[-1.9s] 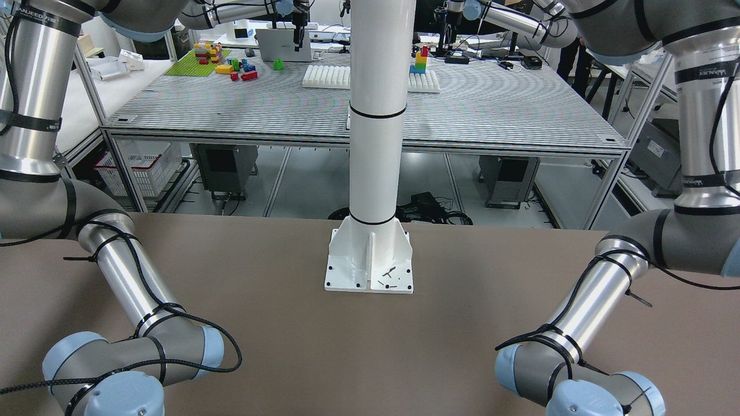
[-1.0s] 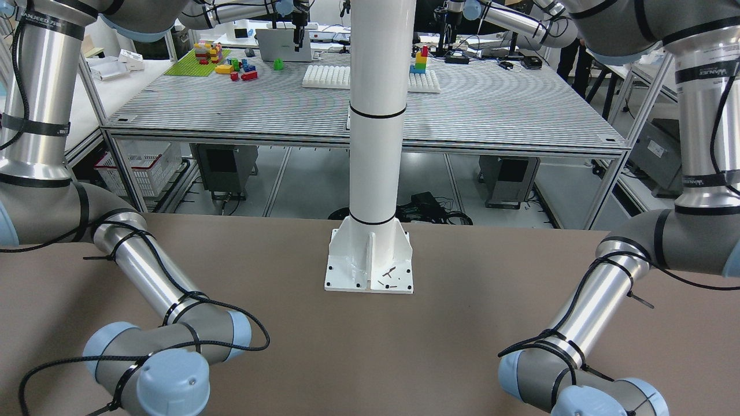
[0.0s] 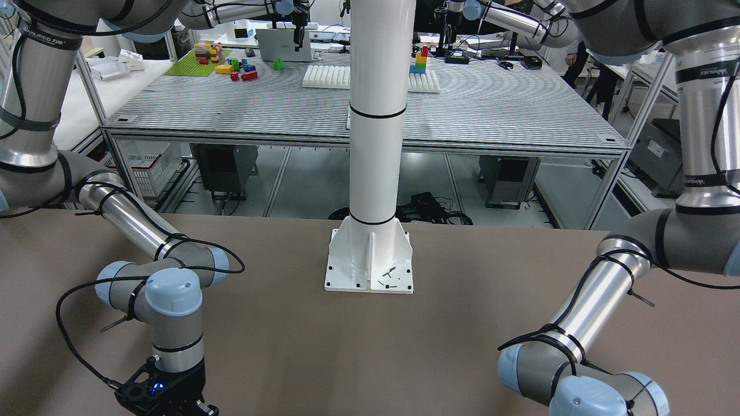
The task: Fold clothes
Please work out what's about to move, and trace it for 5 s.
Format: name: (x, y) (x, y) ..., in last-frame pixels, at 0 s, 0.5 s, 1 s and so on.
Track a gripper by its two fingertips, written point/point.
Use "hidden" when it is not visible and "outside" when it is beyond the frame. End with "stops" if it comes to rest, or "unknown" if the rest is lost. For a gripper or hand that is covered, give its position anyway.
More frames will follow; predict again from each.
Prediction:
black garment: hidden hidden hidden hidden (275, 402) (285, 388) (295, 374) (309, 365) (314, 362) stops
left gripper: outside outside outside outside (234, 354)/(237, 355) (257, 320)/(260, 322) (282, 285)/(284, 288) (298, 256)/(301, 266) (273, 280)/(284, 295) (225, 333)/(249, 347) (198, 352)/(236, 358)

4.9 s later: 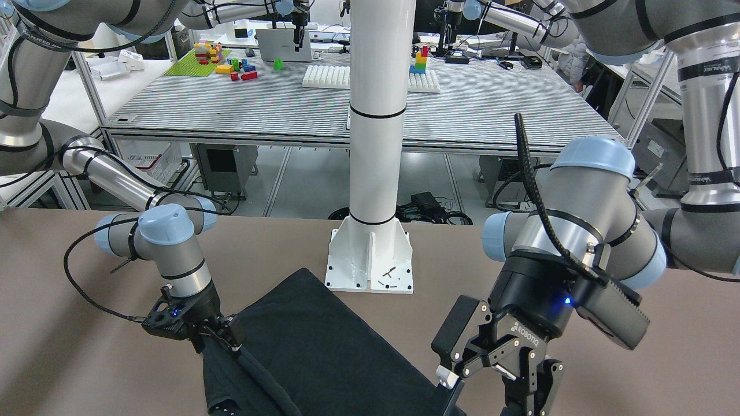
left gripper: (200, 351)/(238, 357) (193, 355)/(230, 361) (185, 358)/(223, 365) (180, 357)/(217, 364) (187, 353)/(227, 350) (194, 349)/(238, 340) (202, 347)/(247, 335) stops

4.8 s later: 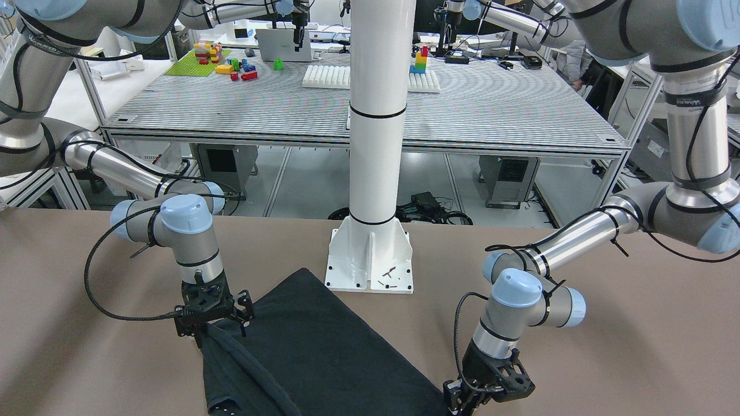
black garment: (314, 362) (319, 364) (323, 366) (335, 377) (349, 390) (349, 391) (349, 391) (349, 391) (348, 389) (344, 385) (340, 380)
left gripper: (200, 348)/(244, 336) (201, 347)/(245, 336) (202, 346)/(246, 336) (202, 346)/(246, 337) (202, 347)/(246, 337) (258, 357)/(296, 349) (292, 360)/(320, 354) (302, 358)/(317, 354) (305, 352)/(311, 350) (295, 343)/(301, 341) (286, 333)/(290, 332)

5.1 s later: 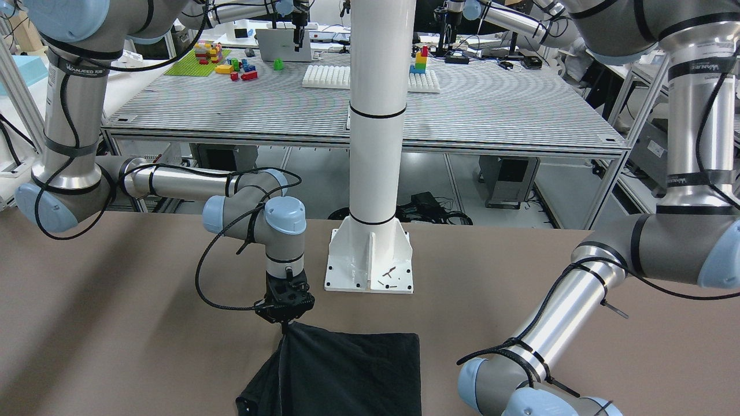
left gripper: (283, 330)/(288, 329) (272, 341)/(289, 339) (261, 351)/(289, 349) (250, 361)/(290, 358) (238, 365)/(280, 362) (226, 369)/(270, 365) (214, 372)/(259, 368) (230, 393)/(274, 390) (236, 406)/(281, 404) (214, 398)/(261, 397) (197, 392)/(246, 392)

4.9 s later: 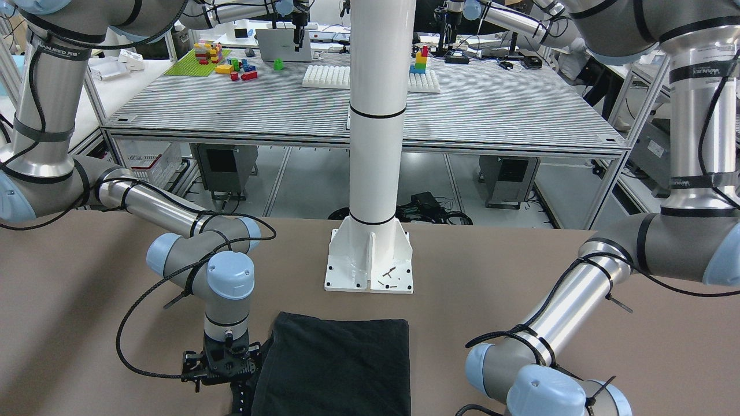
left gripper: (197, 392)/(246, 392) outside outside outside outside (268, 351)/(295, 371) (282, 328)/(300, 346) (284, 325)/(297, 336) (285, 321)/(294, 329) (285, 318)/(292, 322) (284, 314)/(289, 317)

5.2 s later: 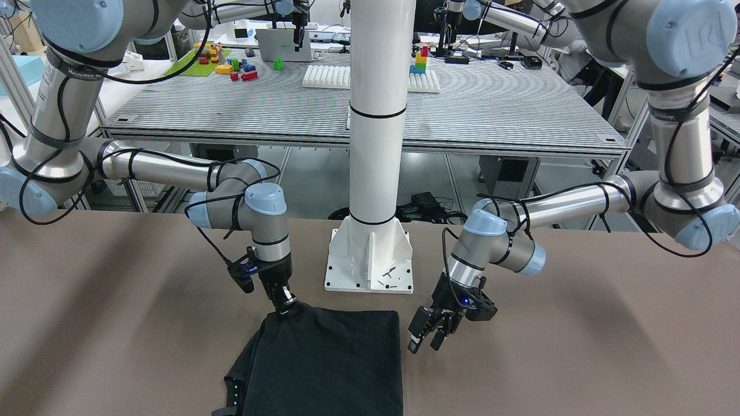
black garment: (320, 363) (320, 363) (320, 363) (318, 367) (312, 378) (307, 389) hidden hidden hidden hidden hidden
left gripper: (282, 312)/(287, 315) (282, 312)/(287, 315) (282, 312)/(287, 315) (276, 322)/(280, 326) (258, 348)/(263, 353) (241, 374)/(245, 381) outside outside outside outside outside
right gripper: (412, 352)/(435, 349) (403, 337)/(419, 336) (395, 322)/(404, 323) (390, 322)/(395, 323) (391, 344)/(396, 346) (393, 367)/(397, 369) outside outside outside outside outside

